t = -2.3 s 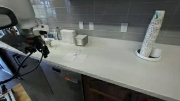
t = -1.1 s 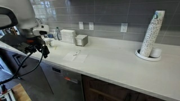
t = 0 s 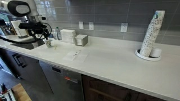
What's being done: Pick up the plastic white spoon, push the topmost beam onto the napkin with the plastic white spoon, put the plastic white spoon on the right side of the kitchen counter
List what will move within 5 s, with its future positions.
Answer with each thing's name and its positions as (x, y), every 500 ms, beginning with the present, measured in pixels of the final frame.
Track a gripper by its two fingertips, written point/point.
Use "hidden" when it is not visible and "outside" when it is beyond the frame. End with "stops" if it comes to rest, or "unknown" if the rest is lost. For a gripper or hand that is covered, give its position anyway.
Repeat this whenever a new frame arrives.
gripper: (47, 40)/(37, 40) (47, 41)/(38, 41) (48, 40)/(39, 41) (53, 41)/(45, 42) (58, 44)/(51, 45) (58, 44)/(51, 45) (57, 44)/(50, 45) (57, 45)/(50, 46) (58, 46)/(52, 47) (58, 47)/(54, 48) (55, 48)/(54, 48)

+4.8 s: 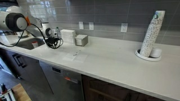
white plastic spoon: (55, 48) (56, 47) (57, 45) (59, 44) (60, 44) (68, 45) (78, 45) (83, 46) (83, 46) (83, 47) (83, 48)
gripper: (56, 48)/(54, 48) (56, 47)/(55, 48) (57, 45)/(56, 45) (61, 44)/(60, 45) (61, 44)/(60, 45) (69, 43)/(68, 44) (81, 44)/(80, 44) (84, 44)/(83, 45) (84, 45)/(83, 46) (84, 46)/(83, 47) (84, 48)/(83, 49)

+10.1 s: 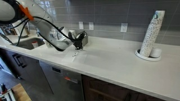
white plastic spoon: (82, 49) (82, 50) (82, 51) (81, 51) (80, 51) (79, 51) (78, 52) (77, 53) (77, 53) (77, 49) (82, 48)
dark bean: (78, 51) (78, 51) (77, 52) (77, 52) (76, 52) (75, 52) (74, 53) (73, 54) stops
cluster of dark beans: (74, 55) (74, 55) (74, 55) (73, 56) (73, 56) (73, 56) (72, 57) (72, 57) stops
gripper: (82, 48)/(82, 49) (82, 50)/(82, 50) (82, 50)/(82, 51) (81, 50)/(81, 51) (80, 50)/(80, 51) (79, 51)/(78, 51) (78, 51)/(78, 52) (78, 52)/(77, 53) (77, 53)/(77, 54) (77, 49)/(77, 50) (82, 47)/(81, 48)

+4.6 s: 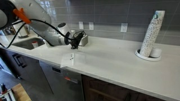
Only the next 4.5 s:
white plastic spoon: (77, 49) (83, 48) (89, 52) (92, 55) (94, 58) (94, 59) stops
gripper: (78, 48)/(77, 49) (83, 47)/(82, 48) (90, 52)/(89, 52) (96, 58)/(94, 58) (95, 58)/(94, 58) (94, 60)/(93, 60) (95, 59)/(91, 60) (91, 54)/(83, 56) (78, 48)/(69, 51) (68, 44)/(59, 48)

